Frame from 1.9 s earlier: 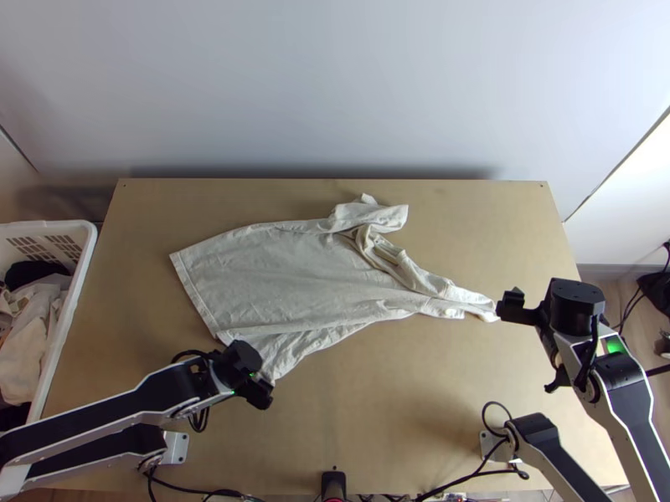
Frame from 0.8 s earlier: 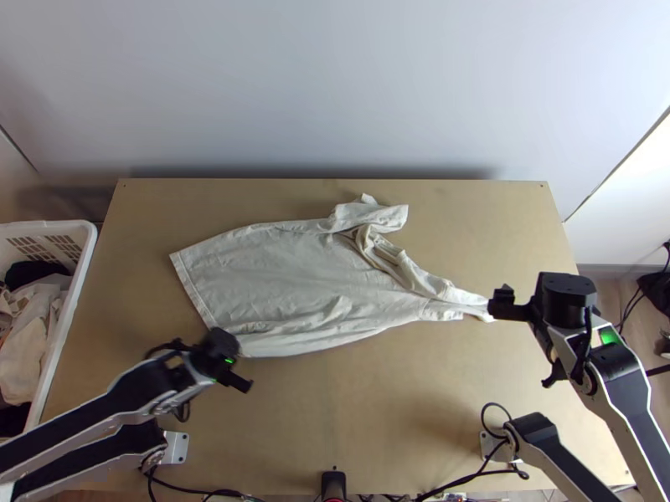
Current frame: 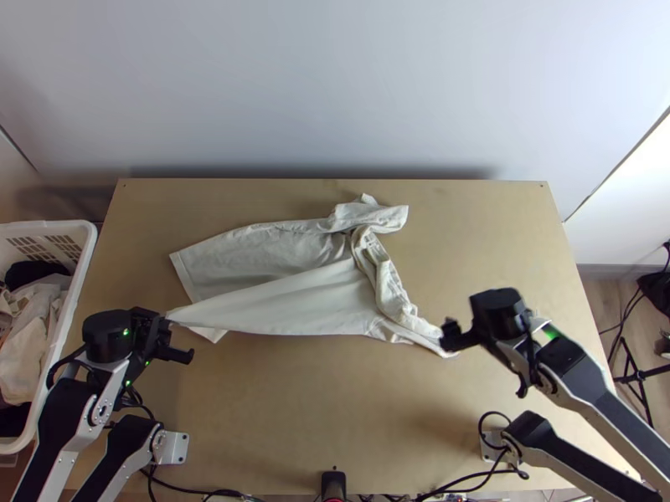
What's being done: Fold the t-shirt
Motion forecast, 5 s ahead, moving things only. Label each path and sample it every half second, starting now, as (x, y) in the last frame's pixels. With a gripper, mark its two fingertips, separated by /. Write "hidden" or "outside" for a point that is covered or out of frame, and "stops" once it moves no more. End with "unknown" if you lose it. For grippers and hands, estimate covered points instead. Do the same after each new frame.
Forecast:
white t-shirt: (300, 279) (299, 280) (299, 280) (299, 280) (299, 280) (299, 280) (299, 280) (299, 280) (299, 280) (298, 277) (298, 263)
robot's left gripper: (168, 320)/(168, 320) (165, 325)/(165, 325) (165, 325)/(165, 325) (166, 324)/(166, 324) (165, 324)/(165, 324) (165, 325)/(165, 325) (165, 325)/(165, 325) (164, 324)/(164, 324) (163, 322)/(163, 322) (162, 317)/(162, 317) (150, 285)/(150, 285)
robot's right gripper: (443, 321)/(479, 307) (411, 364)/(439, 342) (390, 364)/(414, 343) (376, 351)/(401, 335) (378, 342)/(403, 328) (386, 348)/(412, 335) (386, 359)/(412, 344) (385, 355)/(409, 341) (391, 338)/(394, 336) (394, 320)/(394, 320) (413, 293)/(413, 293)

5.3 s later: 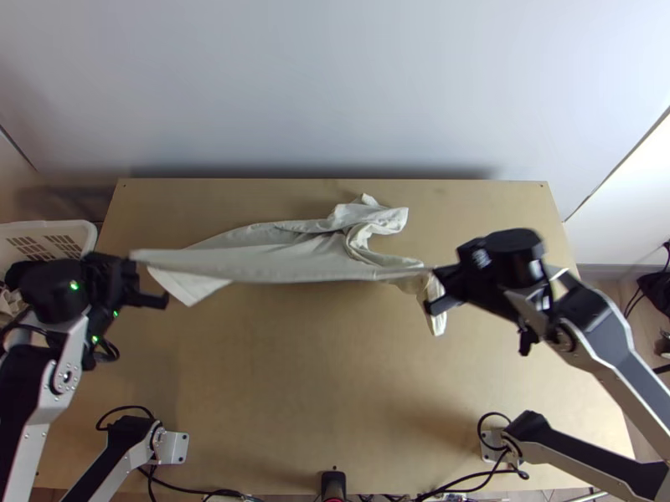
white t-shirt: (298, 254) (297, 231) (279, 204) (298, 172) (298, 170) (304, 212) (317, 295) (319, 324) (311, 317) (311, 290) (312, 278)
robot's left gripper: (136, 259)/(136, 259) (102, 192)/(102, 192) (27, 117)/(27, 117) outside outside outside outside (91, 270)/(91, 270) (148, 244)/(148, 244) (157, 203)/(157, 203) (171, 179)/(171, 179)
robot's right gripper: (432, 272)/(432, 272) (476, 213)/(476, 212) (542, 151)/(543, 151) (661, 77)/(661, 77) outside outside outside (573, 233)/(573, 233) (473, 222)/(473, 222) (453, 173)/(453, 173) (446, 157)/(446, 157)

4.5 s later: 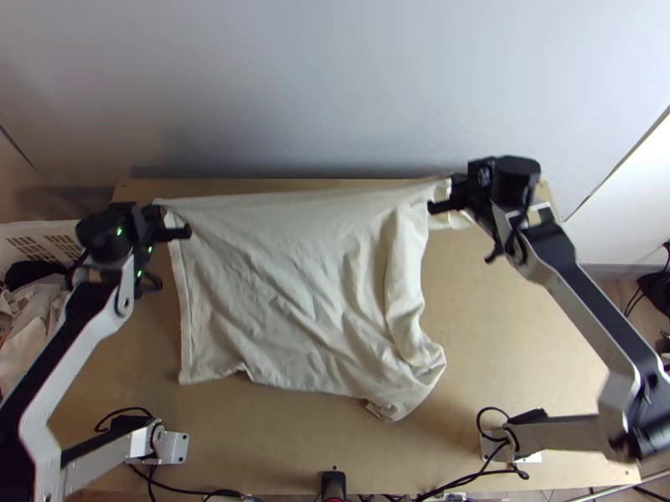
white t-shirt: (311, 290) (312, 278) (313, 267) (311, 266) (310, 264) (310, 267) (310, 270) (310, 273) (310, 275) (310, 279) (311, 282)
robot's left gripper: (157, 203)/(157, 203) (171, 179)/(171, 179) (188, 177)/(188, 177) (195, 176)/(195, 176) (197, 176)/(197, 176) (198, 181)/(198, 181) (196, 182)/(196, 182) (187, 193)/(187, 193) (191, 192)/(191, 192) (190, 200)/(190, 200) (188, 210)/(188, 210)
robot's right gripper: (453, 173)/(453, 173) (446, 157)/(446, 157) (433, 152)/(433, 152) (421, 154)/(421, 154) (416, 156)/(416, 156) (413, 167)/(413, 167) (399, 170)/(399, 170) (401, 176)/(401, 176) (405, 185)/(405, 185) (407, 208)/(407, 208) (405, 230)/(405, 230)

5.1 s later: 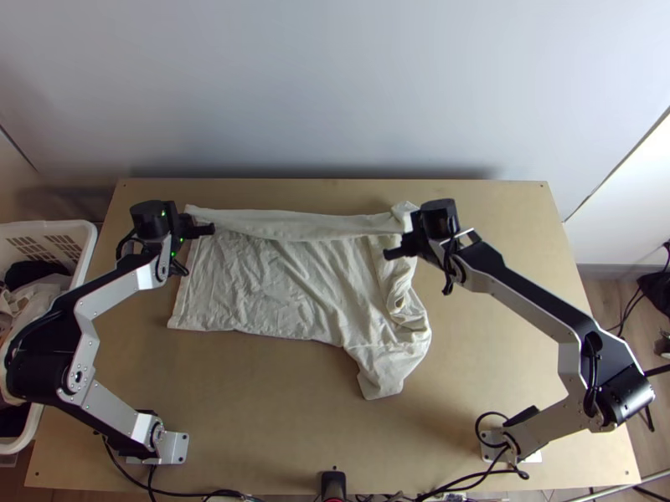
robot's left gripper: (187, 214)/(187, 214) (185, 227)/(185, 227) (184, 239)/(184, 239) (186, 252)/(188, 251) (171, 260)/(194, 258) (156, 306)/(185, 305) (156, 330)/(185, 329) (158, 329)/(185, 327) (169, 326)/(175, 326) (170, 317)/(170, 317) (165, 312)/(165, 312)
robot's right gripper: (405, 233)/(405, 233) (403, 255)/(403, 255) (407, 271)/(407, 271) (405, 280)/(408, 279) (393, 282)/(427, 267) (407, 283)/(444, 271) (419, 270)/(459, 259) (420, 282)/(460, 268) (419, 287)/(459, 273) (399, 338)/(432, 316) (397, 391)/(419, 358)

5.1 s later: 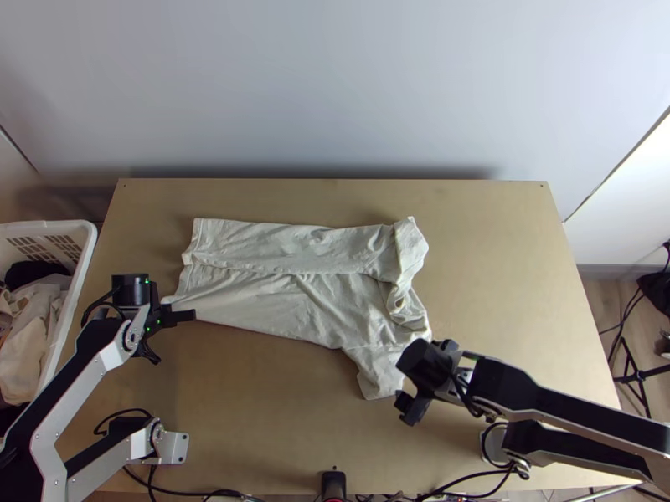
white t-shirt: (313, 287) (313, 287) (313, 287) (311, 283) (303, 275) (301, 267) (304, 260) (311, 255) stops
robot's left gripper: (164, 313)/(164, 313) (163, 314)/(163, 314) (163, 316)/(163, 316) (161, 310)/(161, 310) (158, 305)/(158, 305) (171, 301)/(171, 301) (167, 274)/(167, 274) (168, 237)/(168, 237) (180, 228)/(180, 228) (189, 224)/(189, 224) (195, 225)/(195, 225)
robot's right gripper: (395, 394)/(415, 361) (387, 409)/(401, 374) (380, 387)/(387, 374) (384, 362)/(384, 361) (398, 316)/(398, 316) (407, 270)/(407, 270) (409, 240)/(409, 240) (412, 223)/(412, 223) (414, 211)/(414, 211) (414, 216)/(415, 216) (415, 221)/(415, 221)

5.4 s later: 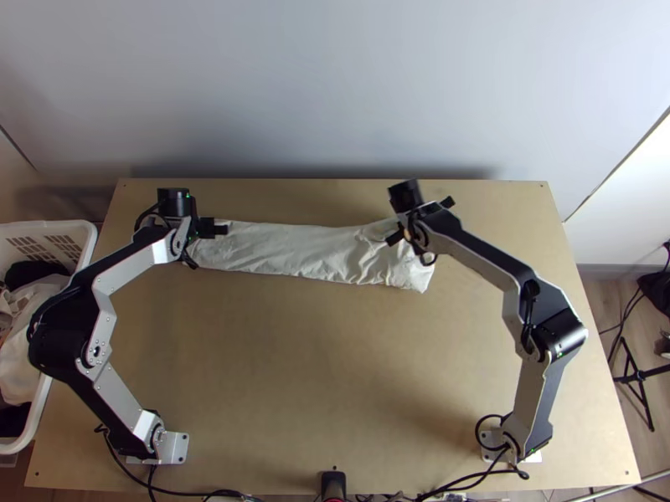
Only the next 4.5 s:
robot's left gripper: (191, 223)/(206, 224) (180, 220)/(211, 221) (157, 234)/(195, 232) (151, 249)/(189, 247) (161, 265)/(198, 266) (171, 261)/(206, 262) (184, 257)/(214, 258) (198, 258)/(207, 258) (204, 250)/(204, 250) (210, 222)/(211, 222)
robot's right gripper: (419, 215)/(426, 211) (410, 235)/(442, 219) (397, 193)/(438, 192) (390, 201)/(430, 200) (379, 224)/(418, 210) (385, 236)/(423, 220) (386, 241)/(423, 226) (386, 234)/(423, 219) (378, 232)/(413, 216) (360, 256)/(391, 240)

